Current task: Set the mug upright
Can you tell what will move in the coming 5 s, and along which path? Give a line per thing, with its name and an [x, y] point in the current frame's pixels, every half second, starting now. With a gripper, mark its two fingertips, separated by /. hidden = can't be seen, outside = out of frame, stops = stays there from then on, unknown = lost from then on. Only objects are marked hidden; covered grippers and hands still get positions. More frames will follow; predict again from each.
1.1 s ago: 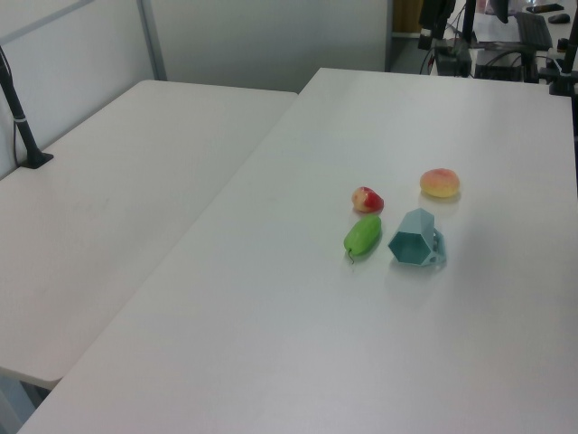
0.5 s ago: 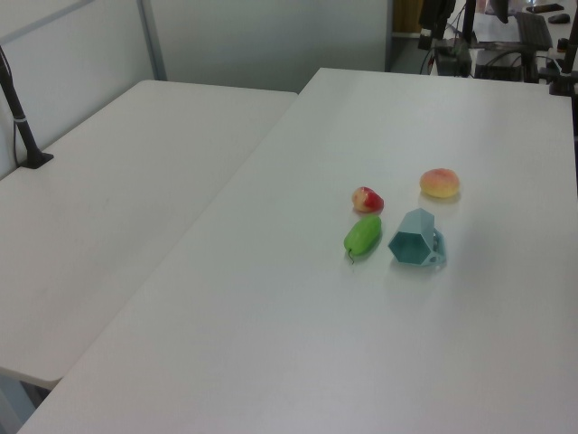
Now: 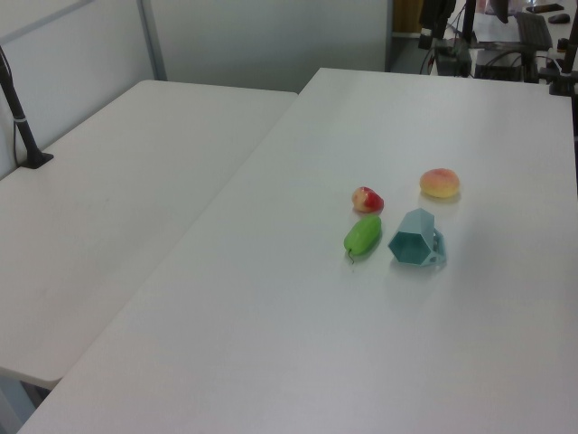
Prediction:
teal hexagonal mug: [416, 239] [416, 239] [416, 239] [416, 239] [416, 239] [418, 237] [423, 231] [430, 223] [435, 210] [438, 163] [432, 195]
gripper: [439, 39]/[426, 49] [433, 74]/[424, 90] [436, 136]/[430, 164] [423, 185]/[415, 221] [419, 214]/[411, 253] [420, 210]/[413, 248] [429, 206]/[427, 228] [430, 204]/[429, 213] [435, 198]/[434, 202] [439, 154]/[438, 156] [431, 196]/[431, 198]

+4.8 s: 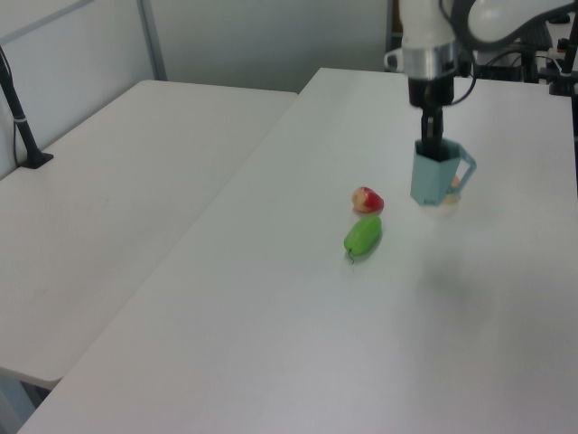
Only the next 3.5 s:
teal hexagonal mug: [438, 172] [423, 227] [411, 243] [406, 245] stops
gripper: [436, 167]/[436, 169] [420, 223]/[420, 225] [409, 237]/[409, 239] [408, 229]/[409, 243] [402, 191]/[401, 210] [442, 99]/[431, 114] [468, 45]/[451, 55] [448, 40]/[436, 49]

